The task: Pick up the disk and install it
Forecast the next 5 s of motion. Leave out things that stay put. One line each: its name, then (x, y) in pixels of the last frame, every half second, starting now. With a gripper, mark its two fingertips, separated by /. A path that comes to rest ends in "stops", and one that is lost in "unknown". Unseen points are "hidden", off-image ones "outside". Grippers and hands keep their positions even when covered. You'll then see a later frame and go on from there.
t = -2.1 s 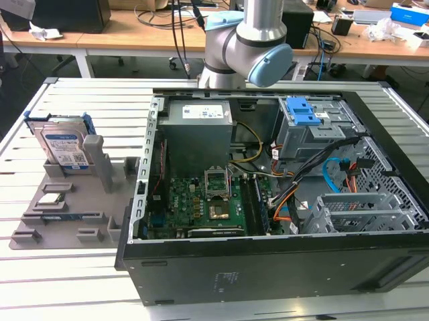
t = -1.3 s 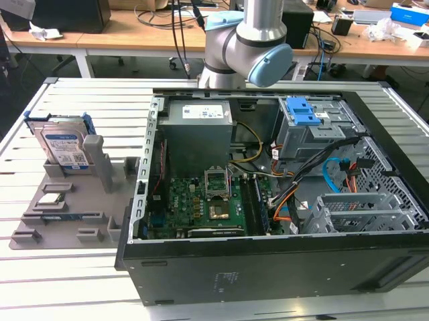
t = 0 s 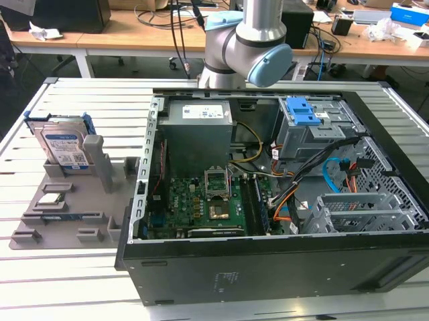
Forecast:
gripper: (3, 97)/outside (13, 84)/outside (14, 84)/outside (15, 85)/outside (16, 87)/outside (17, 88)/outside (19, 92)/(2, 112) (22, 96)/(6, 116) (29, 97)/(14, 116) (33, 97)/(18, 115) (35, 99)/(20, 118)

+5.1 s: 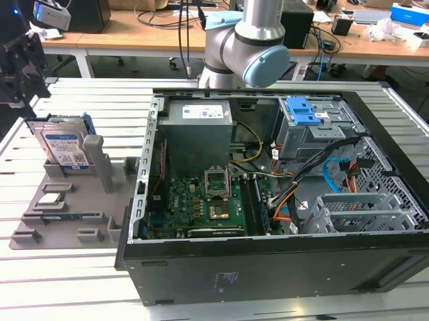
gripper: (35, 100)/(20, 119) (36, 102)/(22, 121) (37, 104)/(23, 123) (39, 106)/(24, 125) (40, 108)/(26, 127) (41, 110)/(27, 129) (41, 112)/(28, 131) (42, 113)/(29, 132) (43, 115)/(30, 134) (44, 117)/(31, 135) (48, 118)/(35, 137)

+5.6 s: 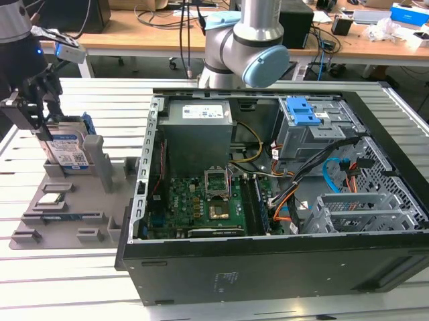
gripper: (51, 122)/(39, 141) (53, 126)/(42, 145) (54, 128)/(43, 147) (55, 127)/(44, 146) (55, 127)/(44, 146) (55, 130)/(46, 144) (54, 133)/(48, 142) stops

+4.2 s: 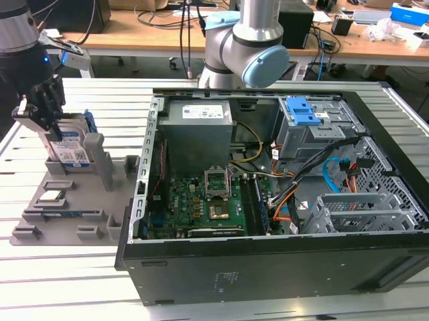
hard disk in blue caddy: (67, 140) (67, 140) (67, 141) (67, 141) (68, 141) (68, 140) (68, 140) (66, 138) (64, 135) (62, 130) (60, 124)
gripper: (54, 133)/(49, 142) (54, 133)/(49, 142) (53, 134)/(48, 143) (53, 134)/(48, 143) (53, 134)/(49, 143) (53, 134)/(49, 143) (53, 134)/(49, 143) (52, 132)/(48, 141) (50, 128)/(46, 137) (45, 119)/(41, 128) (42, 112)/(37, 121)

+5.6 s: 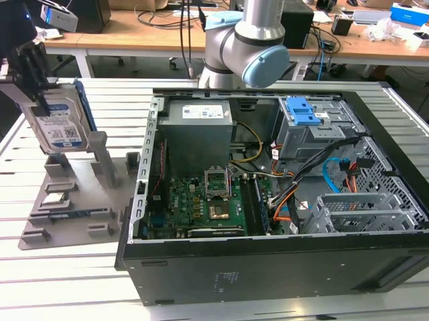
hard disk in blue caddy: (57, 118) (55, 114) (54, 110) (52, 106) (50, 101) (48, 96) (45, 90) (42, 83) (39, 76) (36, 69) (33, 62)
gripper: (39, 108)/(34, 117) (38, 104)/(33, 113) (35, 100)/(30, 109) (32, 94)/(27, 103) (30, 89)/(24, 97) (27, 83)/(21, 92) (23, 75)/(17, 84) (20, 70)/(14, 78) (17, 64)/(10, 72) (13, 57)/(7, 65) (9, 49)/(2, 57)

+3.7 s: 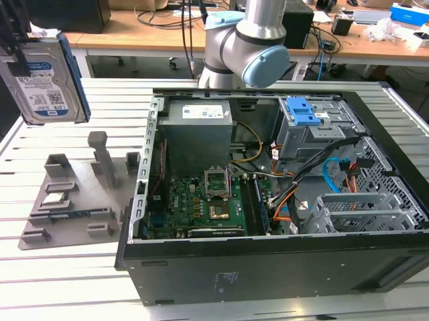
hard disk in blue caddy: (40, 80) (37, 73) (34, 67) (32, 60) (29, 53) (25, 45) (22, 38) (18, 30) (15, 22) (11, 14) (7, 3)
gripper: (19, 68)/(12, 76) (16, 61)/(9, 69) (11, 53)/(4, 61) (8, 46)/(1, 54) (4, 39)/outside (1, 32)/outside outside outside outside outside outside

